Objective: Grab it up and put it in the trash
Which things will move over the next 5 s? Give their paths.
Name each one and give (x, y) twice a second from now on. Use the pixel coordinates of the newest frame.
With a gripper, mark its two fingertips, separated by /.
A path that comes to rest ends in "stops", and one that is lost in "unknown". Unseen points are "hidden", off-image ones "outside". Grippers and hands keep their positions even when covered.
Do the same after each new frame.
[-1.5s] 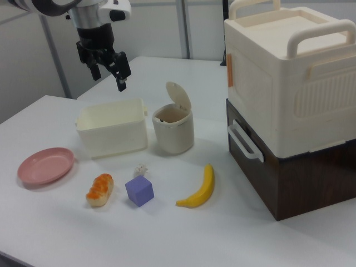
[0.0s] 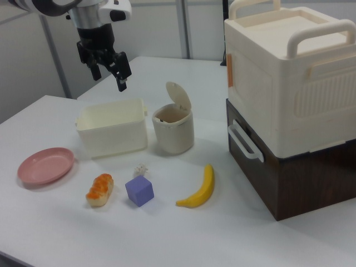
gripper: (123, 90)/(100, 80) (123, 90)/(100, 80) (123, 90)/(100, 80) (123, 90)/(100, 80) (123, 90)/(100, 80) (128, 94)/(105, 86) (135, 122)/(112, 117) (141, 142)/(119, 139) (150, 155)/(126, 155) (159, 167)/(135, 167) (158, 176)/(134, 177)

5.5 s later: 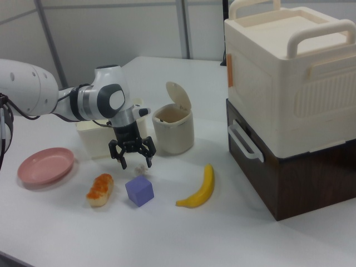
crumpled white paper: (141, 171) (141, 171) (142, 171) (143, 170) (147, 169) (150, 168) (152, 163) (154, 148) (157, 120) (164, 117) (165, 116)
gripper: (150, 167)/(127, 168) (152, 176)/(135, 178) (145, 178)/(143, 178) (153, 175)/(139, 177) (158, 170)/(138, 173) (155, 171)/(148, 172) (154, 171)/(151, 171) (155, 149)/(152, 149) (156, 125)/(154, 125) (164, 120)/(162, 120) (169, 112)/(167, 112)

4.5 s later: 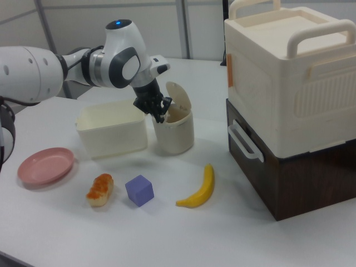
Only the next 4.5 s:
gripper: (163, 121)/(161, 121) (169, 113)/(166, 112) (170, 114)/(168, 114) (176, 113)/(163, 111) (179, 103)/(158, 100) (158, 94)/(136, 91) (125, 88)/(104, 83) (135, 93)/(112, 86) (141, 97)/(121, 87) (131, 93)/(110, 84)

